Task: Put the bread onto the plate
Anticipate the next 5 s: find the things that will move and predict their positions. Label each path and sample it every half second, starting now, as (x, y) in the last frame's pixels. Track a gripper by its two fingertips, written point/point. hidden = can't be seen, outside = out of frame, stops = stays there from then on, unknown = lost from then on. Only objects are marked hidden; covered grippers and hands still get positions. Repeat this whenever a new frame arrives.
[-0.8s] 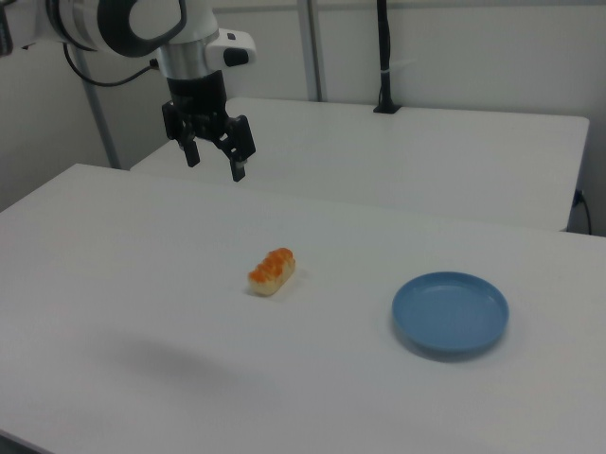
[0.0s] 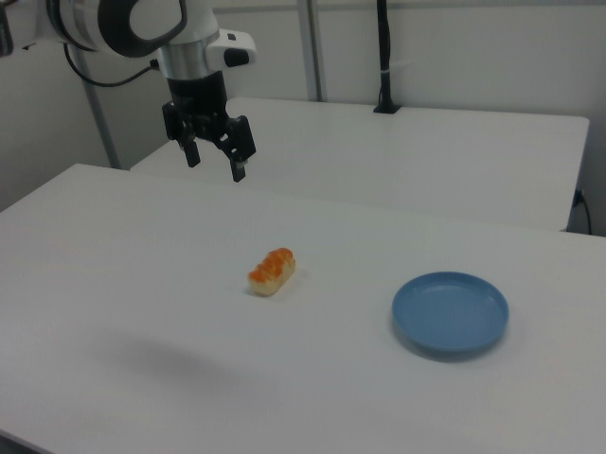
orange-topped bread: (272, 271) (272, 271) (272, 271) (272, 271) (272, 271) (272, 271) (280, 266) (300, 252) (321, 238) (348, 243) (383, 266)
gripper: (240, 178)/(198, 166) (240, 179)/(198, 166) (245, 179)/(199, 171) (258, 198)/(212, 191) (268, 216)/(229, 205) (274, 241)/(239, 229) (282, 263)/(250, 254) (279, 280)/(258, 274) (302, 253)/(289, 249) (382, 242)/(365, 241) (439, 281)/(420, 280)

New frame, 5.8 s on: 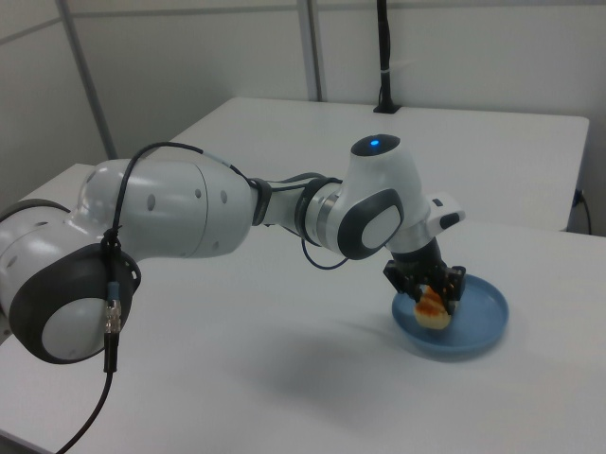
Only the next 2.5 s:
gripper: (452, 311)/(426, 308) (468, 292)/(422, 289) (397, 222)/(358, 203) (271, 181)/(240, 163) (253, 185)/(215, 171) (233, 178)/(194, 170)

